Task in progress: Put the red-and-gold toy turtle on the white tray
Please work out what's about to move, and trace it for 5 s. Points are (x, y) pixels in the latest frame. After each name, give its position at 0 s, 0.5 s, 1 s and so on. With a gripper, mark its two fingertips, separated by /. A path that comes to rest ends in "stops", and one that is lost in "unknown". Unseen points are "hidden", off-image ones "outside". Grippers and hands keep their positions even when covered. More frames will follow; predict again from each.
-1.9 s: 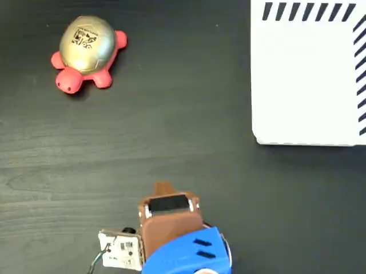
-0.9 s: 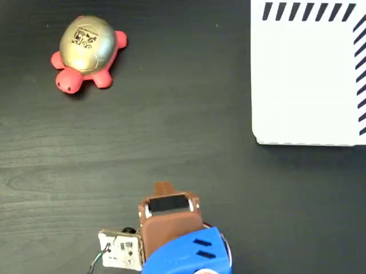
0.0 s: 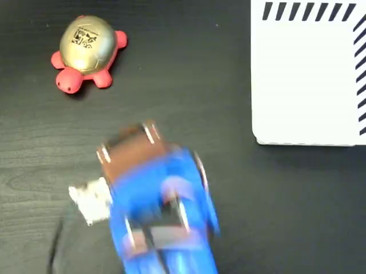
red-and-gold toy turtle: (88, 53) (88, 53) (88, 53) (88, 53) (88, 53) (88, 53) (88, 53) (90, 53) (91, 48) (86, 38) (81, 29)
robot gripper: (132, 145)/(129, 140) (107, 68)/(98, 46) (100, 58)/(74, 25) (106, 62)/(71, 24) (112, 67)/(71, 30) (110, 68)/(67, 35) (107, 67)/(67, 37) (107, 66)/(73, 38) (105, 61)/(77, 33) (101, 51)/(71, 22) (97, 41)/(67, 11)

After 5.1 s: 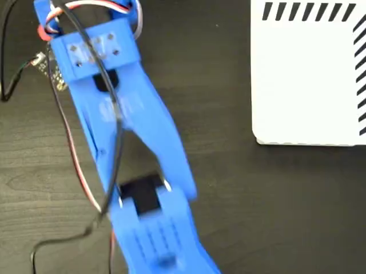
red-and-gold toy turtle: (80, 26) (158, 13) (315, 48) (318, 52) (324, 51) (325, 51) (312, 52) stops
robot gripper: (96, 39)/(66, 8) (175, 30)/(155, 0) (324, 68)/(332, 24) (325, 71)/(334, 29) (330, 70)/(339, 29) (331, 70)/(340, 27) (327, 71)/(339, 13) (280, 57)/(288, 10) (227, 41)/(230, 7) (181, 51)/(181, 33) (173, 150)/(172, 144)

